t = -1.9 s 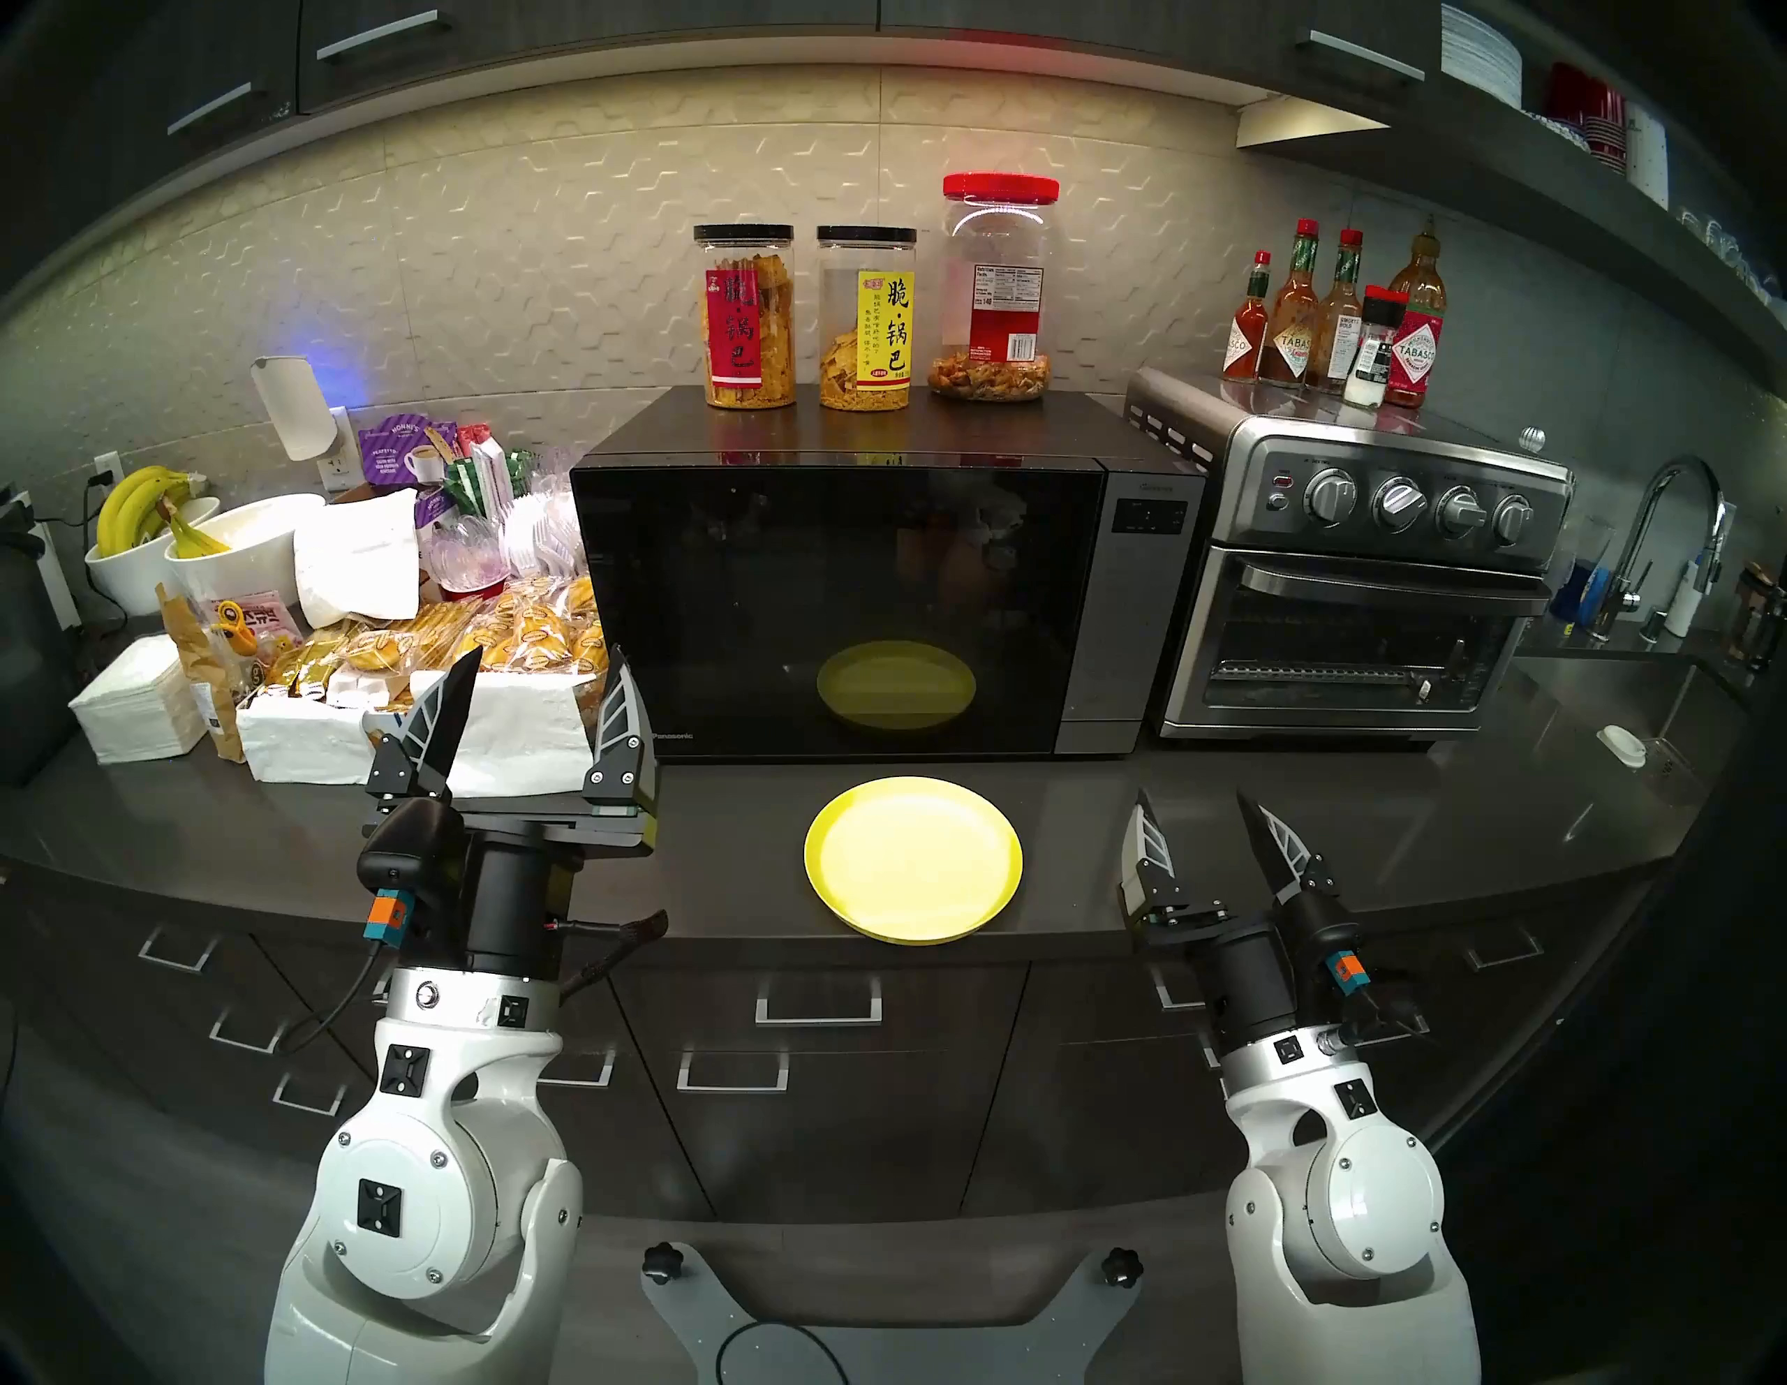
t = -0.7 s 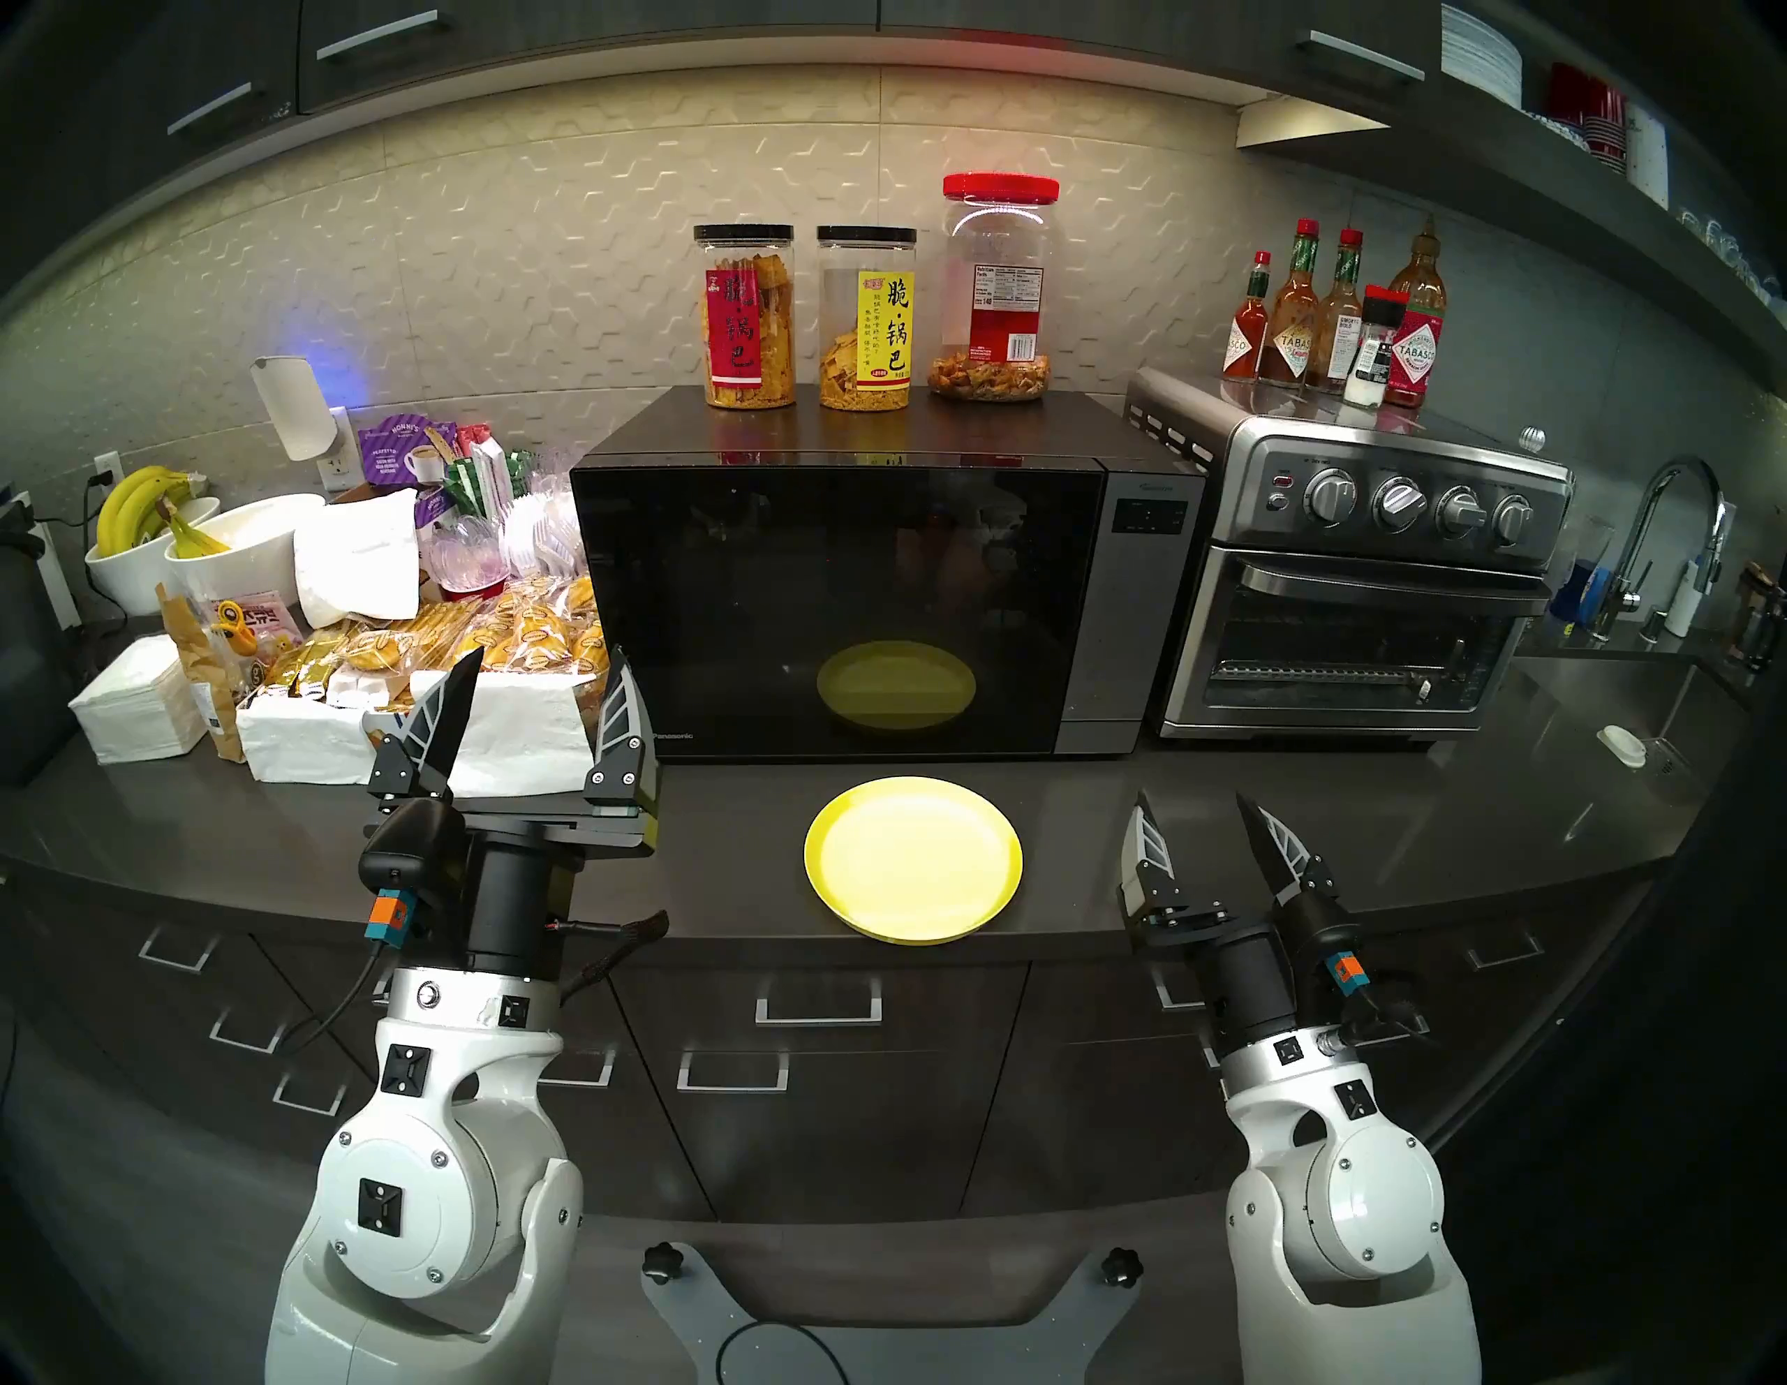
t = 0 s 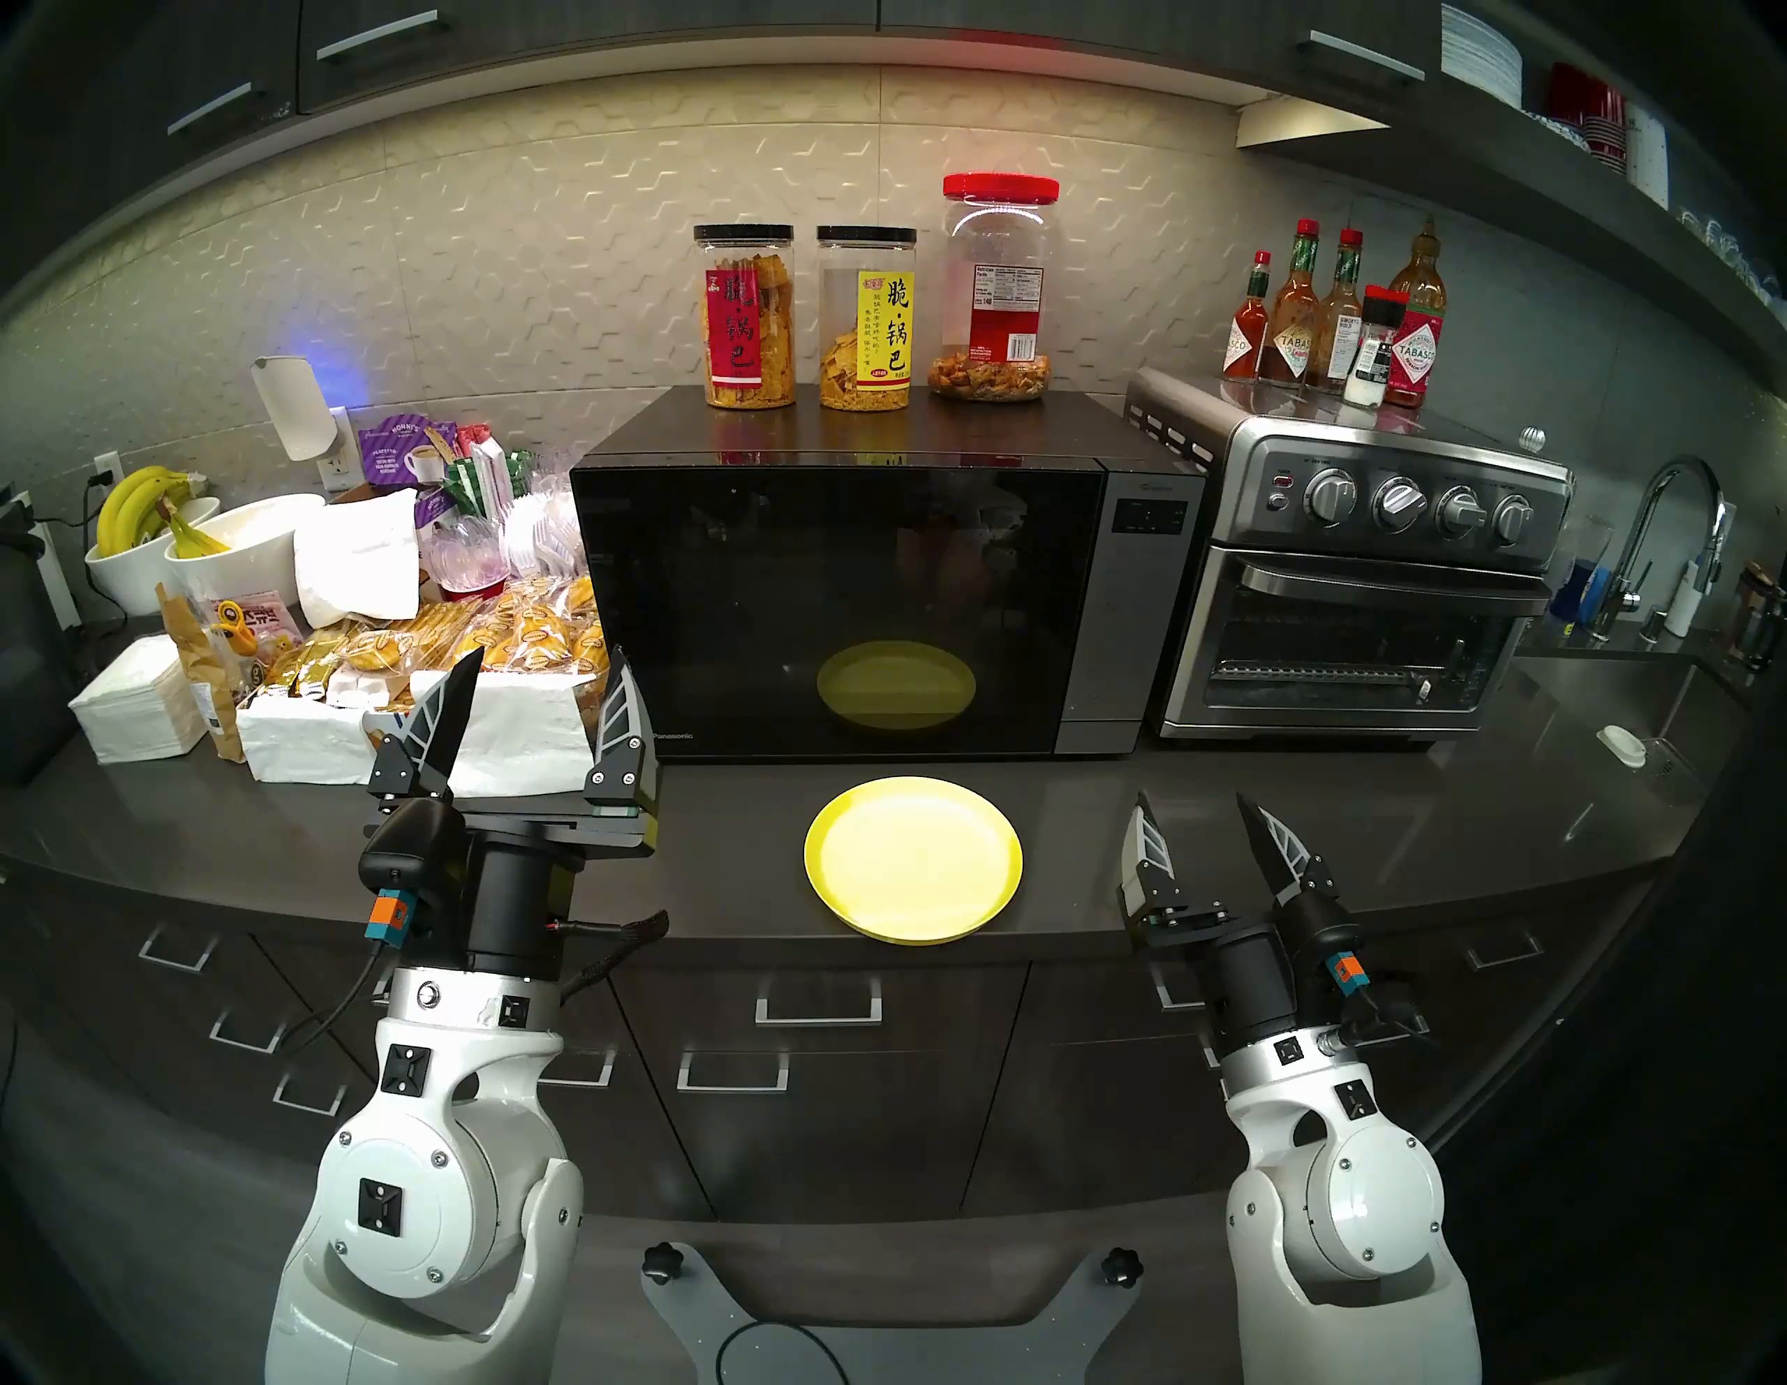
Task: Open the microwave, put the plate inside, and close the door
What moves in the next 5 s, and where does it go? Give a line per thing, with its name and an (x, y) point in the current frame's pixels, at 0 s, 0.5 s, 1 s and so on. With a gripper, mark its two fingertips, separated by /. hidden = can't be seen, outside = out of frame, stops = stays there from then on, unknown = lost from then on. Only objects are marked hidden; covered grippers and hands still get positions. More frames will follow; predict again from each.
robot's right gripper: (1236, 804)/(1141, 805) (1234, 804)/(1138, 805) (1220, 821)/(1125, 823) (1203, 821)/(1108, 829) (1167, 831)/(1073, 842) (1141, 831)/(1047, 844) (1110, 828)/(1012, 846) (1082, 855)/(985, 875) (1054, 843)/(958, 862) (1039, 850)/(945, 868) (1052, 841)/(961, 852)

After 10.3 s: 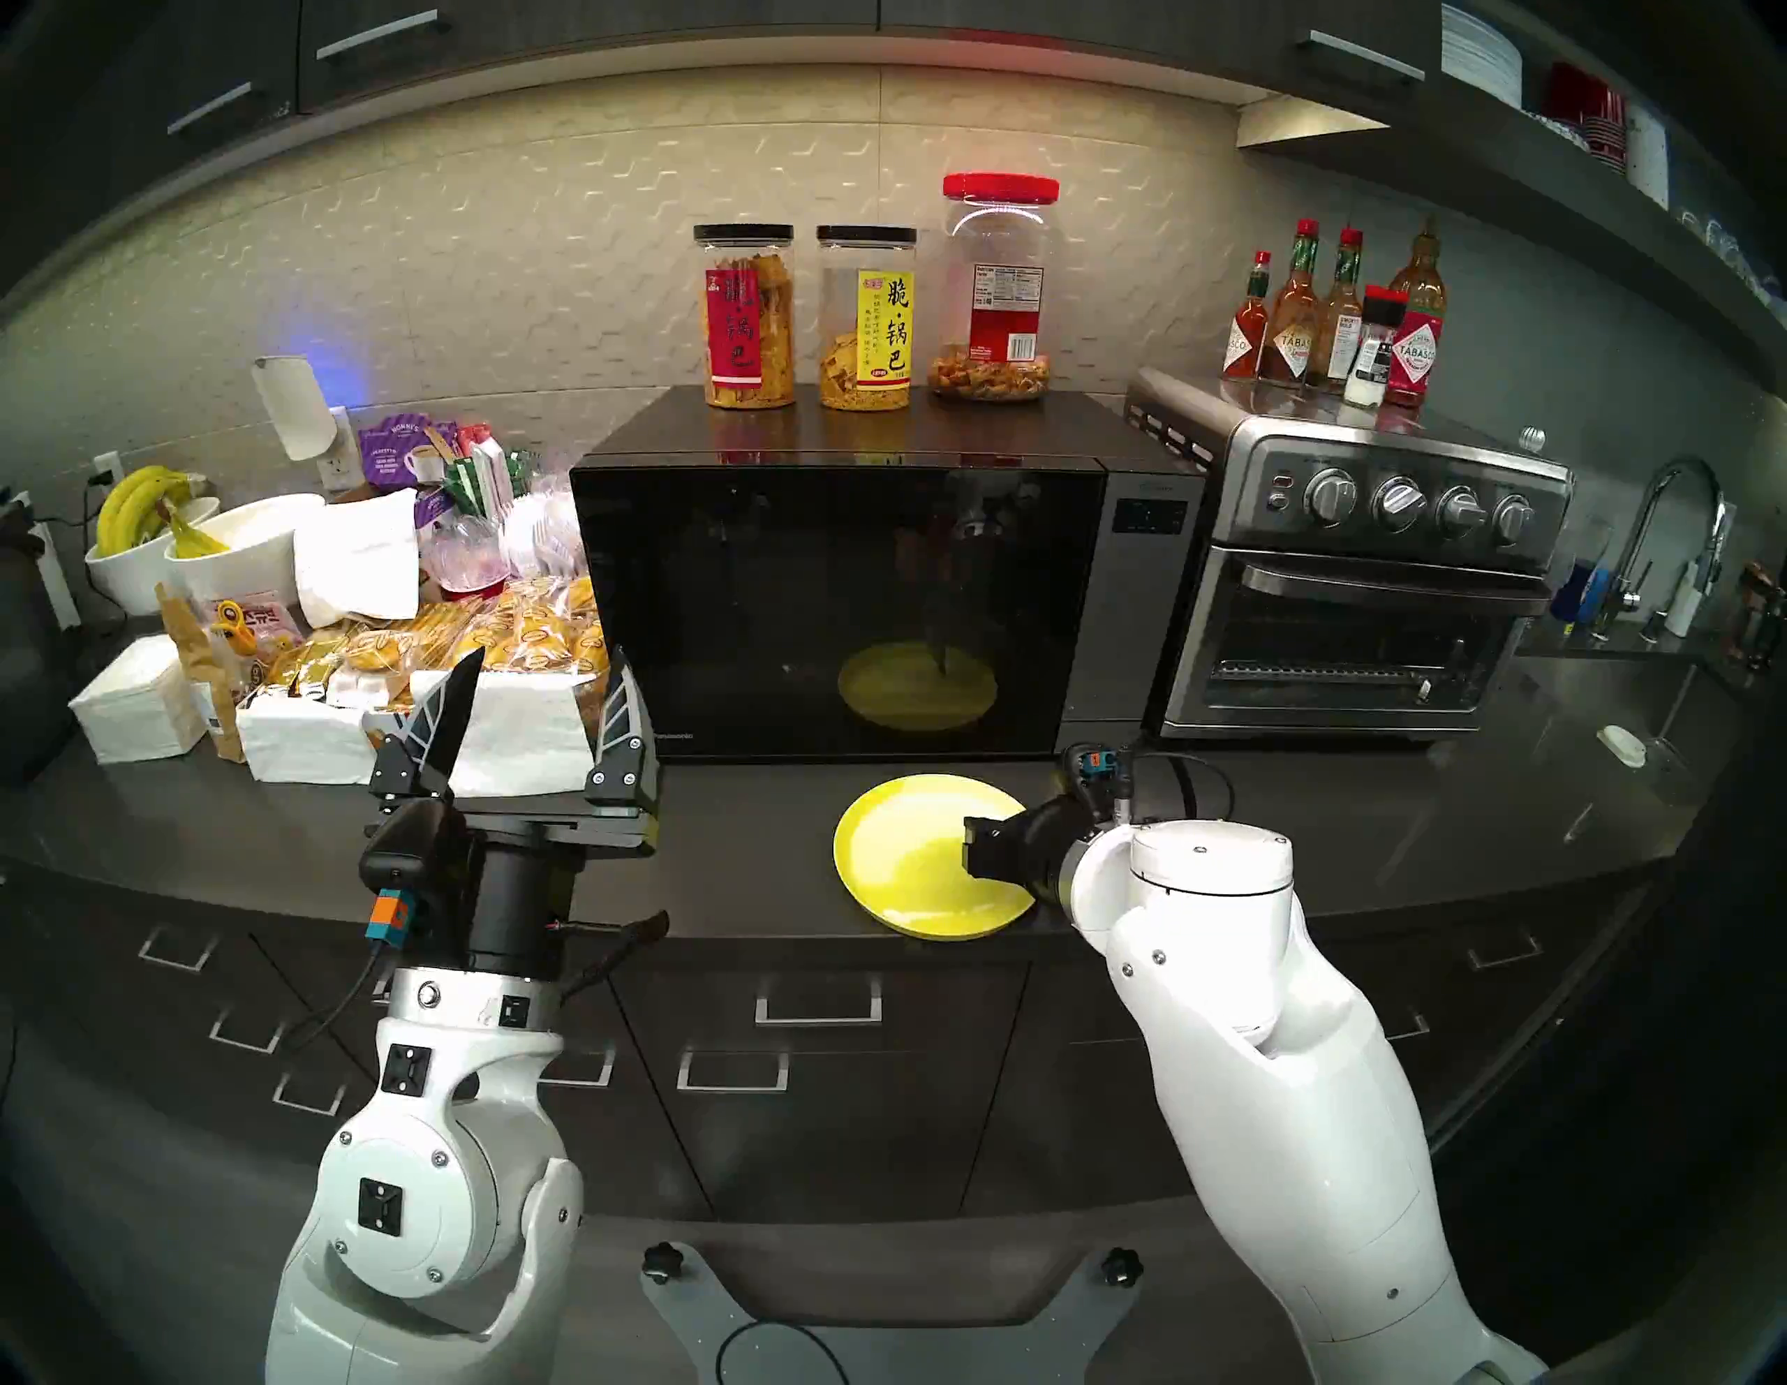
yellow plate: (938, 854) (938, 854) (938, 854) (942, 853) (958, 844) (975, 836) (999, 827) (1054, 824) (1106, 822) (1144, 819) (1175, 815)
robot's right gripper: (1050, 824)/(977, 829) (1060, 831)/(988, 833) (1056, 830)/(1004, 830) (1042, 833)/(1011, 833) (1033, 832)/(1027, 832) (1054, 822)/(1051, 822) (1090, 815)/(1088, 815) (1144, 818)/(1142, 818) (1190, 807)/(1187, 807) (1221, 799)/(1219, 799) (1250, 790)/(1247, 790)

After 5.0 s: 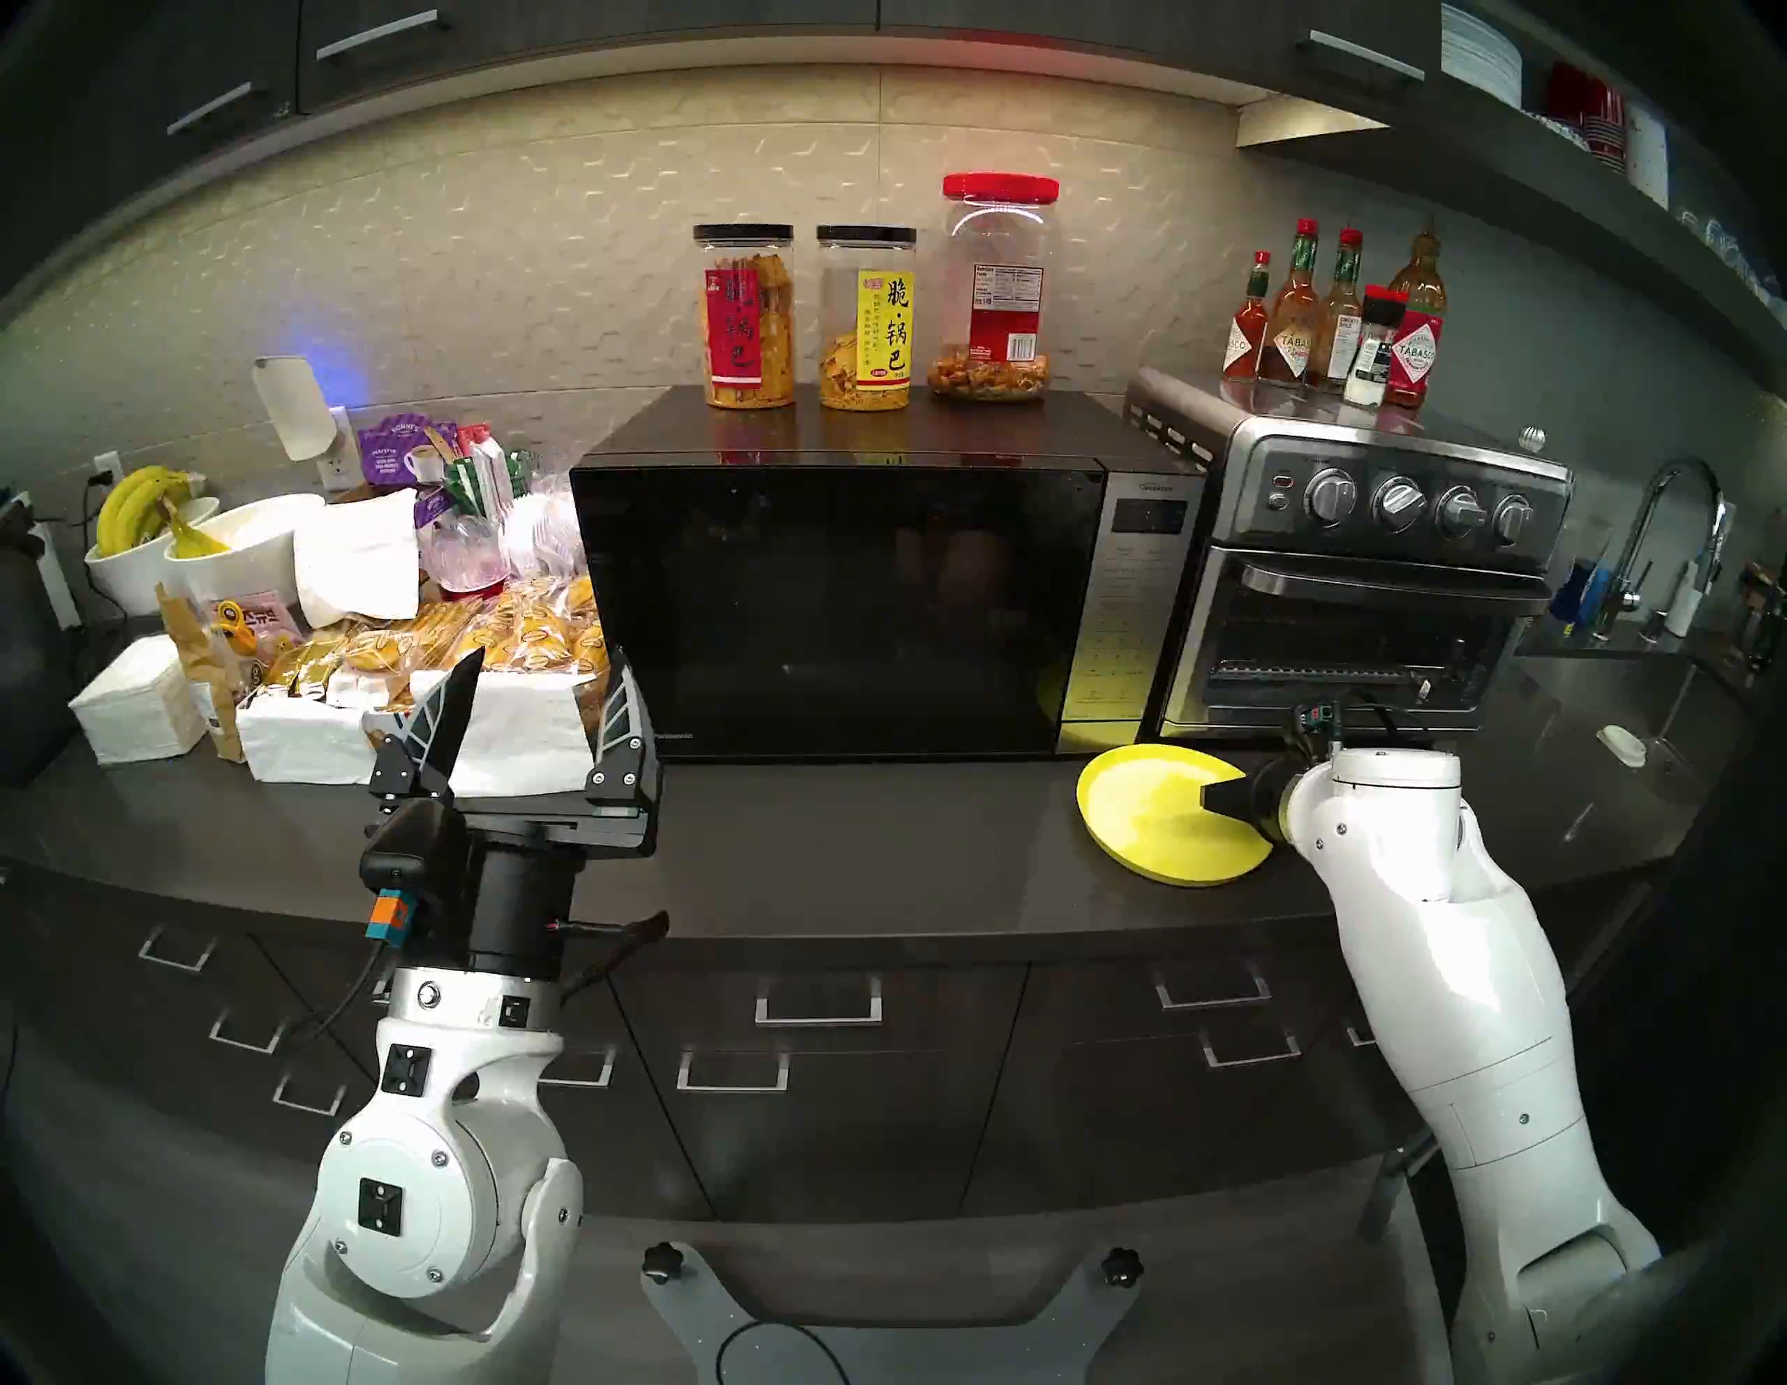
yellow plate: (1175, 815) (1203, 807) stops
robot's right gripper: (1250, 790)/(1247, 790) (1281, 784)/(1279, 784) (1289, 785)/(1277, 784) (1294, 786)/(1273, 785) (1325, 780)/(1259, 775) (1332, 764)/(1255, 760) (1294, 769)/(1236, 769) (1247, 782)/(1211, 784) (1193, 797)/(1182, 798) (1168, 787)/(1165, 787) (1163, 770)/(1160, 770)

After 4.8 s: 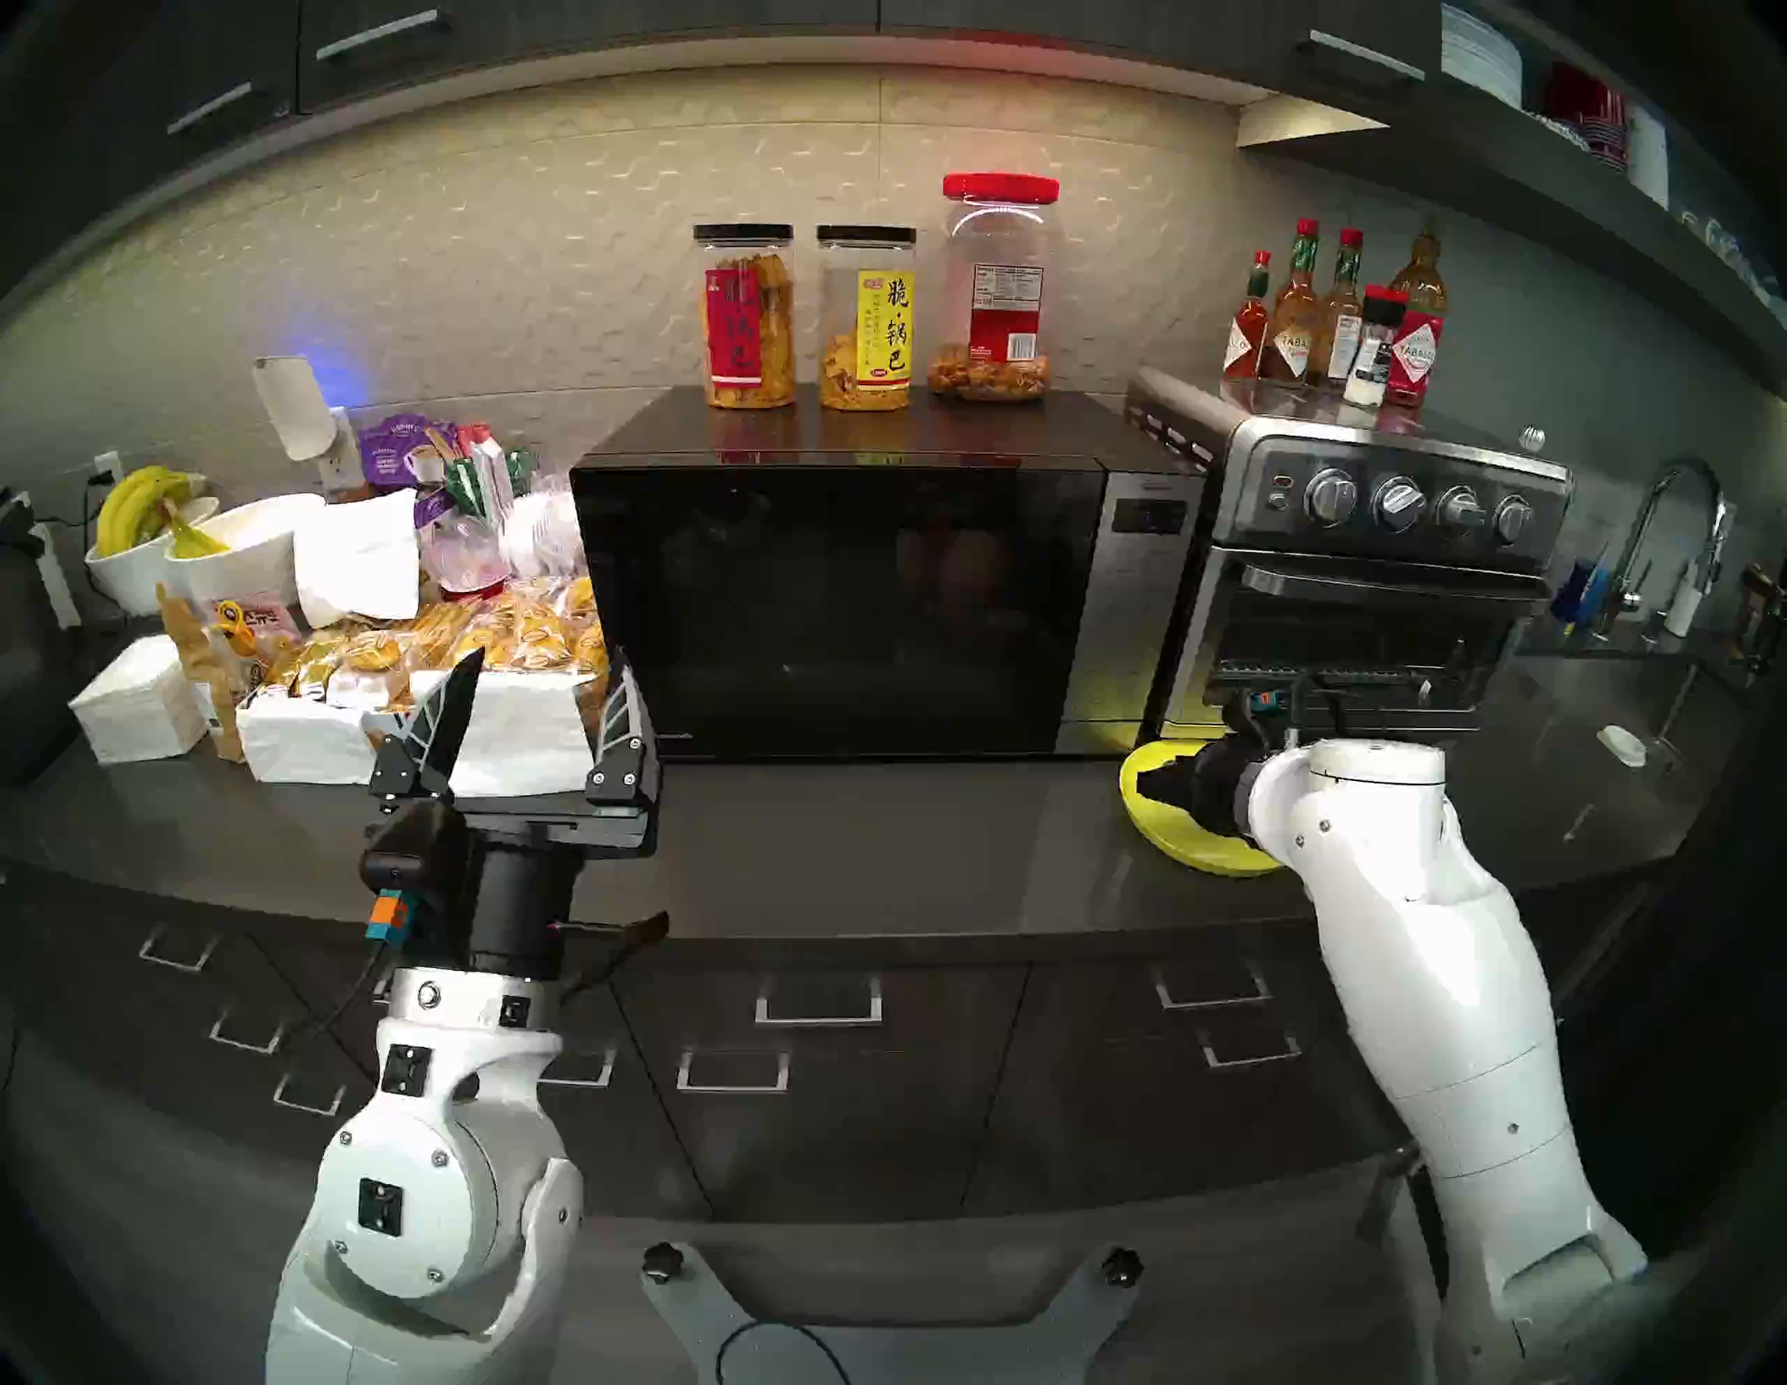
robot's right gripper: (1169, 773)/(1166, 773) (1149, 768)/(1146, 768) (1136, 765)/(1133, 765) (1142, 760)/(1139, 760) (1142, 758)/(1139, 758) (1140, 758)/(1137, 758) (1140, 757)/(1137, 757) (1136, 760)/(1133, 760) (1121, 764)/(1118, 764) stops

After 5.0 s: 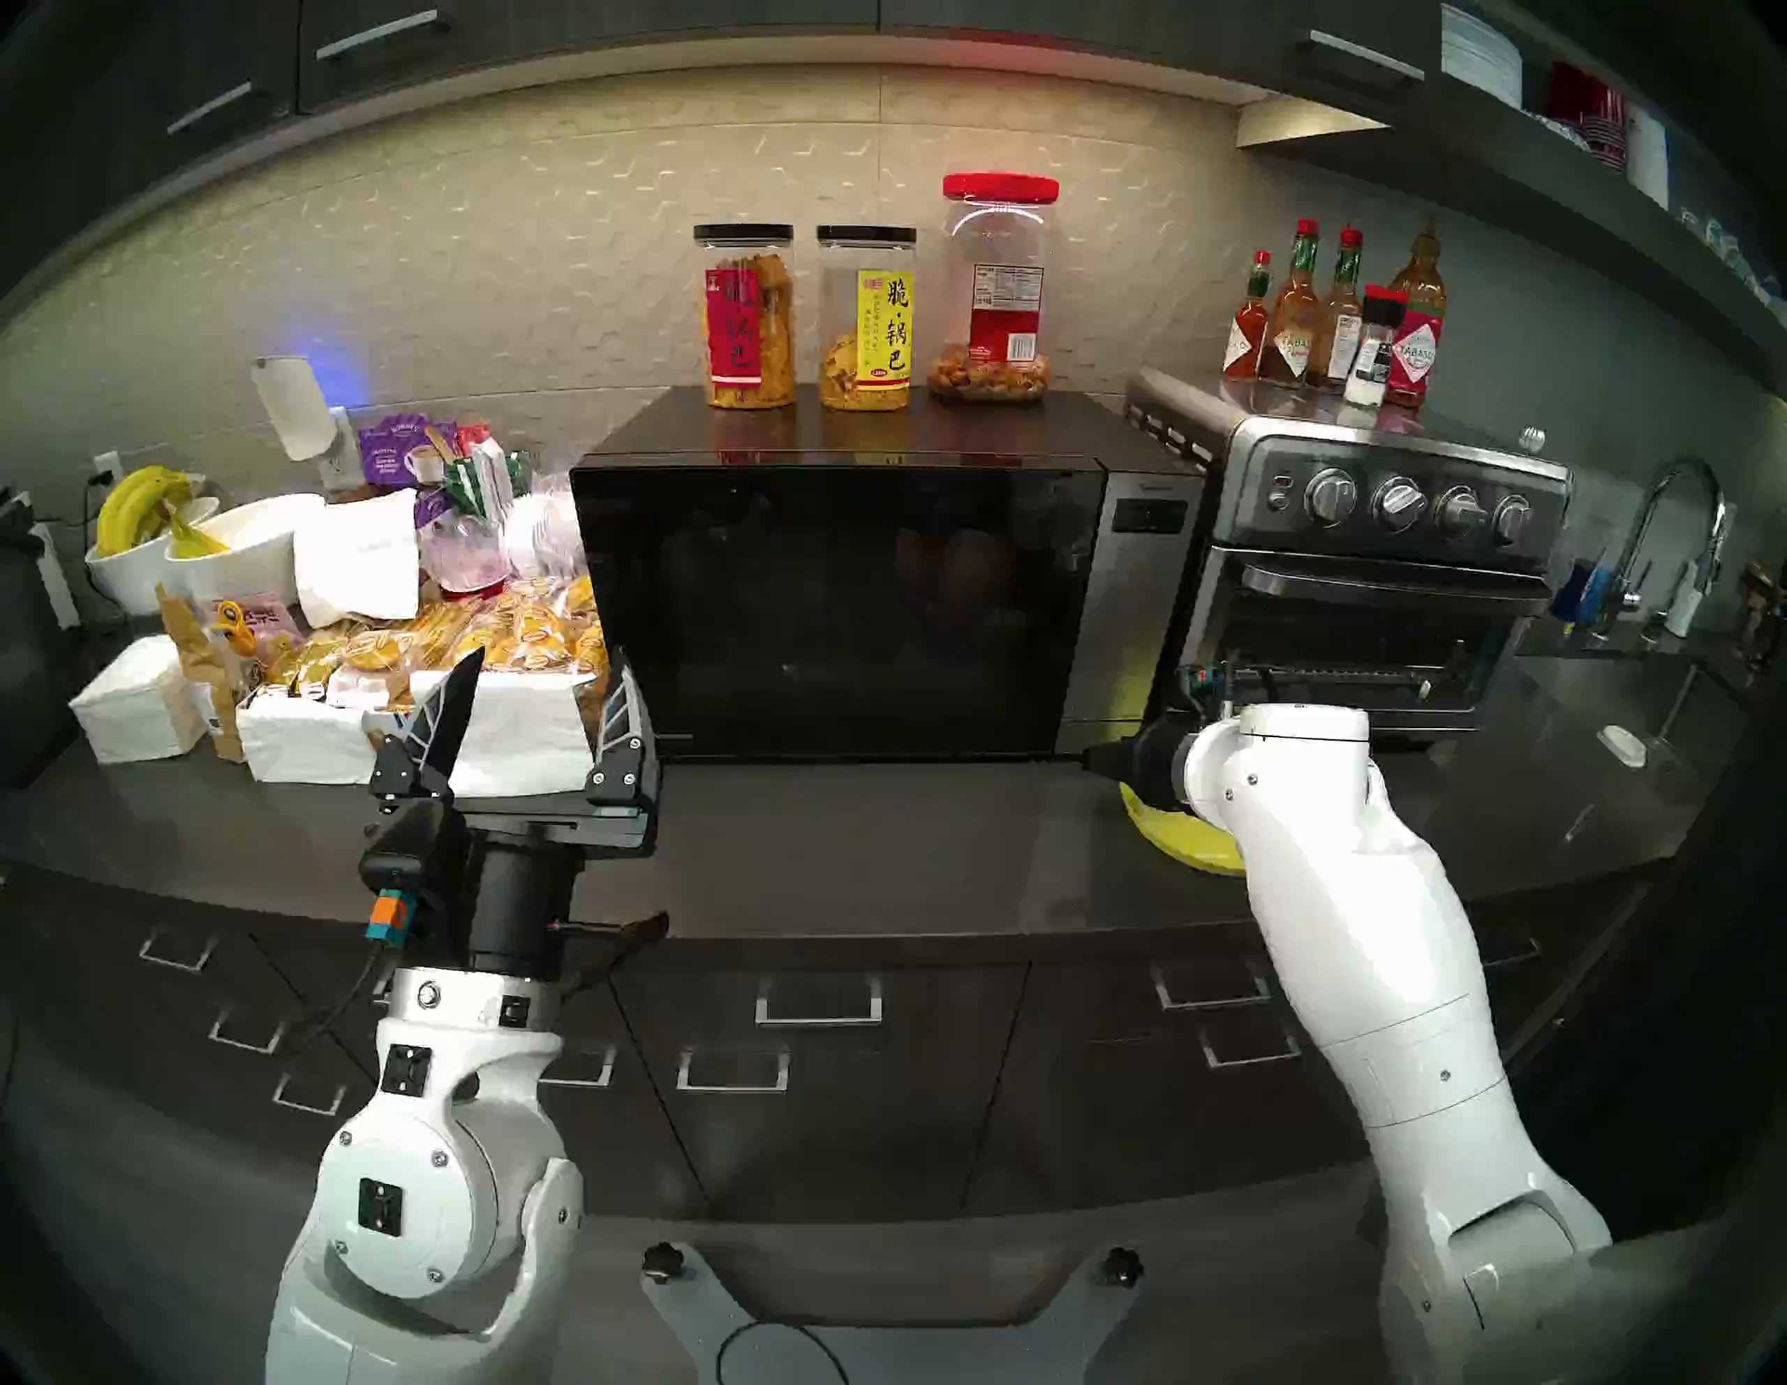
black microwave door: (835, 611) (835, 611) (835, 611) (835, 611) (835, 611) (835, 611) (837, 616) (841, 634) (843, 662) stops
robot's right gripper: (1117, 757)/(1114, 757) (1125, 751)/(1123, 751) (1128, 741)/(1126, 741) (1129, 741)/(1127, 740) (1127, 743)/(1124, 742) (1124, 744)/(1122, 744) (1120, 742)/(1117, 742) (1115, 739)/(1113, 738) (1119, 737)/(1117, 737) (1132, 728)/(1130, 727) (1140, 730)/(1138, 730)

